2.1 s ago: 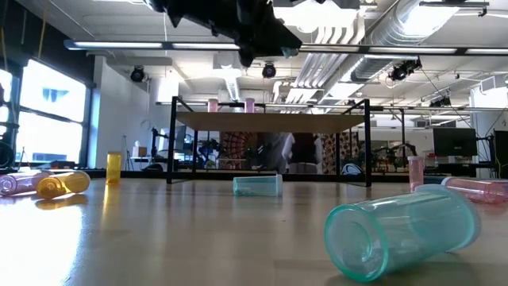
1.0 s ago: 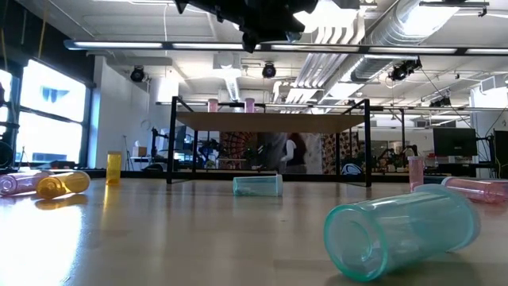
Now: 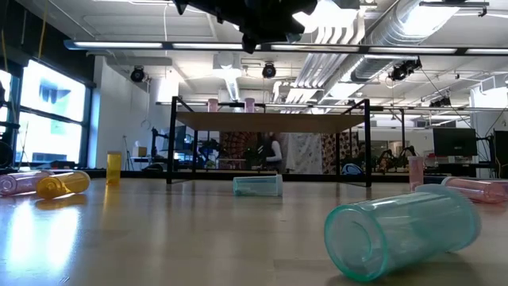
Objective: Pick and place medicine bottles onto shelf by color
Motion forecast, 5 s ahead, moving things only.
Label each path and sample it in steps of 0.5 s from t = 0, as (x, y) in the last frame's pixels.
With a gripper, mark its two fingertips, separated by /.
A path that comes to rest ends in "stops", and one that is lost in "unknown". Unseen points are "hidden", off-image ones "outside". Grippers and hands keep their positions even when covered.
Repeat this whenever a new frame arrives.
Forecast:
teal medicine bottle: (291, 31) (291, 32) (290, 33) (290, 33) (290, 33) (290, 36) (290, 35) (291, 35) (291, 35) (296, 31) (300, 27)
robot's left gripper: (300, 37)/(303, 32) (299, 38)/(303, 32) (299, 38)/(302, 33) (298, 39)/(301, 34) (298, 39)/(301, 34) (298, 42)/(301, 37) (298, 41)/(301, 36) (298, 40)/(301, 35) (298, 41)/(302, 35) (270, 40)/(276, 31) (248, 35)/(254, 28)
robot's right gripper: (281, 13)/(281, 19) (282, 16)/(281, 21) (285, 14)/(285, 19) (288, 12)/(289, 18) (295, 11)/(295, 17) (291, 11)/(292, 20) (291, 12)/(292, 21) (289, 19)/(290, 27) (289, 21)/(290, 27) (293, 21)/(295, 26) (295, 21)/(299, 24)

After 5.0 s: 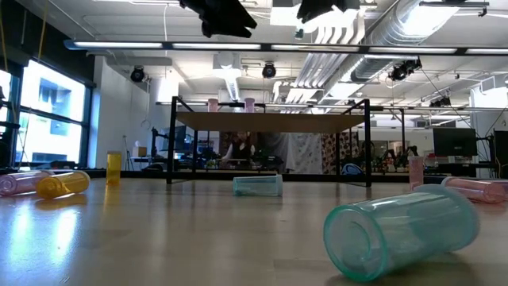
teal medicine bottle: (300, 27) (294, 68) (289, 102) (286, 110) (290, 110) stops
robot's left gripper: (248, 35)/(254, 28) (236, 42)/(243, 37) (231, 46)/(239, 42) (230, 47)/(238, 43) (230, 47)/(238, 43) (230, 47)/(238, 43) (229, 50)/(236, 46) (211, 48)/(217, 43) (181, 58)/(188, 46) (148, 70)/(164, 52) (94, 106)/(125, 99)
robot's right gripper: (295, 21)/(299, 24) (282, 76)/(285, 78) (284, 94)/(287, 96) (280, 104)/(284, 106) (285, 107)/(289, 109) (285, 107)/(291, 109) (289, 95)/(296, 98) (296, 68)/(303, 72) (304, 39)/(312, 46) (310, 44)/(317, 50) (315, 48)/(322, 54)

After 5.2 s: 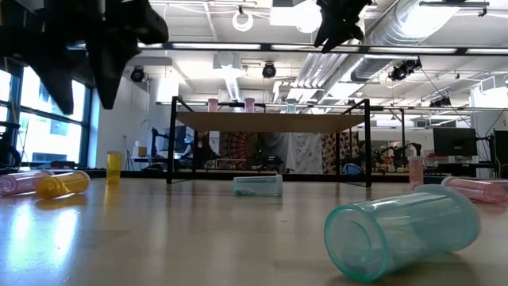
orange medicine bottle: (63, 184) (63, 184) (63, 184) (66, 185) (85, 174) (137, 129) (192, 66) (248, 2) hidden hidden hidden
robot's left gripper: (77, 120)/(114, 116) (55, 152)/(100, 153) (45, 186)/(94, 186) (52, 203)/(90, 201) (70, 202)/(87, 201) (155, 136)/(166, 130) (233, 51)/(238, 41) (260, 3)/outside outside stops
robot's right gripper: (315, 48)/(322, 54) (316, 48)/(322, 53) (316, 48)/(322, 54) (316, 48)/(322, 53) (316, 48)/(322, 53) (310, 18)/(311, 33) outside/(295, 2) outside outside outside outside

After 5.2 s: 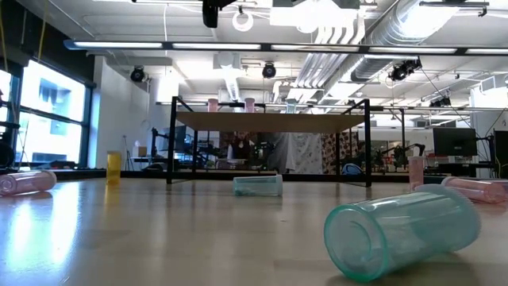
orange medicine bottle: hidden hidden hidden (317, 3) (319, 75) (324, 99) (327, 109) stops
robot's left gripper: outside outside (257, 1)/outside (246, 23)/(254, 10) (238, 37)/(247, 27) (238, 40)/(247, 30) (237, 40)/(246, 31) (235, 42)/(244, 33) (235, 42)/(244, 33) (235, 43)/(245, 33) (236, 51)/(245, 41)
robot's right gripper: outside outside outside (314, 2)/(317, 5) (314, 69)/(318, 73) (321, 95)/(325, 97) (322, 106)/(326, 107) (323, 107)/(327, 109) (322, 105)/(329, 108) (331, 84)/(338, 88) (354, 64)/(363, 78)

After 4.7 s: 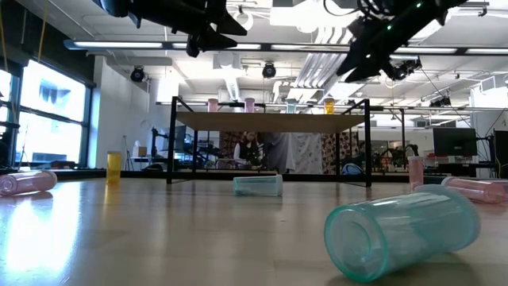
pink medicine bottle: (474, 190) (474, 190) (474, 190) (474, 190) (474, 190) (455, 180) (409, 157) (363, 133) (331, 109) (308, 86) (286, 63)
robot's left gripper: (235, 43)/(244, 33) (236, 55)/(244, 46) (235, 60)/(243, 50) (236, 60)/(244, 49) (236, 60)/(244, 49) (236, 59)/(244, 49) (236, 60)/(244, 50) (233, 68)/(236, 54) (232, 55)/(230, 31) (240, 37)/(237, 8) (257, 38)/(258, 9)
robot's right gripper: (337, 75)/(344, 82) (371, 61)/(383, 77) (428, 84)/(447, 95) (453, 125)/(471, 130) (463, 154)/(481, 155) (475, 184)/(497, 185) (480, 200)/(493, 202) (399, 158)/(407, 165) (299, 77)/(302, 87) (280, 35)/(280, 45) (285, 60)/(285, 70)

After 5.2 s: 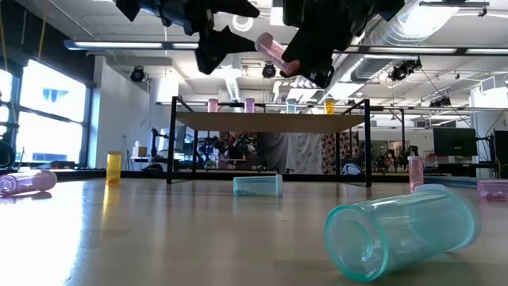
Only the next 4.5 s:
pink medicine bottle: (277, 53) (276, 52) (275, 52) (275, 52) (272, 56) (265, 64) (248, 68) (217, 74) (202, 87) (206, 99)
robot's left gripper: (261, 50)/(263, 21) (271, 64)/(275, 36) (273, 59)/(276, 40) (275, 52)/(277, 38) (275, 52)/(277, 38) (267, 68)/(270, 56) (249, 66)/(251, 58) (215, 65)/(216, 63) (200, 80)/(202, 78) (208, 94)/(209, 93)
robot's right gripper: (286, 62)/(286, 73) (285, 57)/(284, 68) (284, 59)/(283, 69) (284, 59)/(283, 69) (284, 57)/(283, 71) (286, 58)/(287, 84) (287, 47)/(289, 72) (283, 54)/(288, 77) (281, 60)/(288, 81) (280, 63)/(289, 83)

